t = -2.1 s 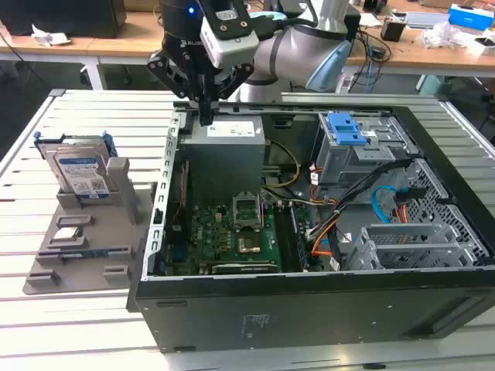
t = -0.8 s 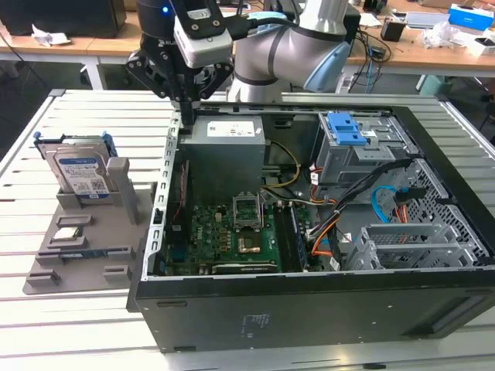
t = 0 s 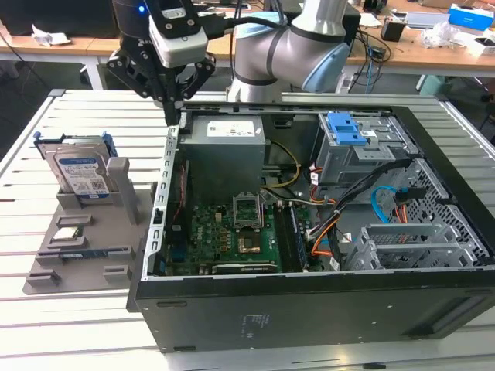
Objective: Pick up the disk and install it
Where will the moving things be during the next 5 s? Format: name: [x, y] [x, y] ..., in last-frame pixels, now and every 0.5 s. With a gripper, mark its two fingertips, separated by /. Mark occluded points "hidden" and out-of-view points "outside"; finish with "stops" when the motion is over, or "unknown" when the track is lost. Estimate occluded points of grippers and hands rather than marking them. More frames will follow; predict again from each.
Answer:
gripper: [177, 120]/[176, 120] [171, 120]/[170, 120] [164, 120]/[164, 120] [159, 120]/[158, 120] [153, 120]/[153, 120] [149, 120]/[148, 120] [141, 121]/[140, 120] [134, 120]/[133, 120] [127, 120]/[127, 120] [122, 120]/[122, 120] [118, 121]/[118, 120]

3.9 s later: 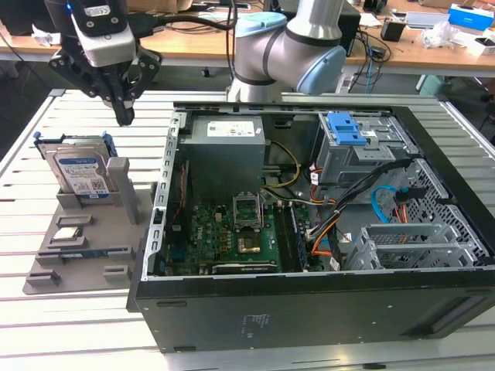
gripper: [128, 120]/[128, 120] [124, 120]/[123, 120] [119, 121]/[119, 120] [112, 120]/[112, 120] [105, 121]/[104, 121] [100, 121]/[100, 121] [95, 121]/[95, 121] [91, 121]/[90, 121] [86, 121]/[85, 121] [81, 121]/[81, 121] [75, 121]/[75, 121]

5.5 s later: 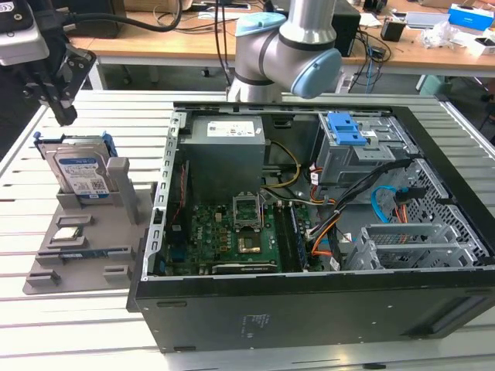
gripper: [70, 121]/[69, 121] [65, 121]/[64, 121] [58, 121]/[57, 121] [50, 121]/[50, 121] [43, 121]/[42, 121] [38, 121]/[38, 121] [33, 121]/[33, 121] [28, 121]/[28, 121] [24, 121]/[23, 121] [19, 120]/[18, 120] [19, 118]/[19, 118]

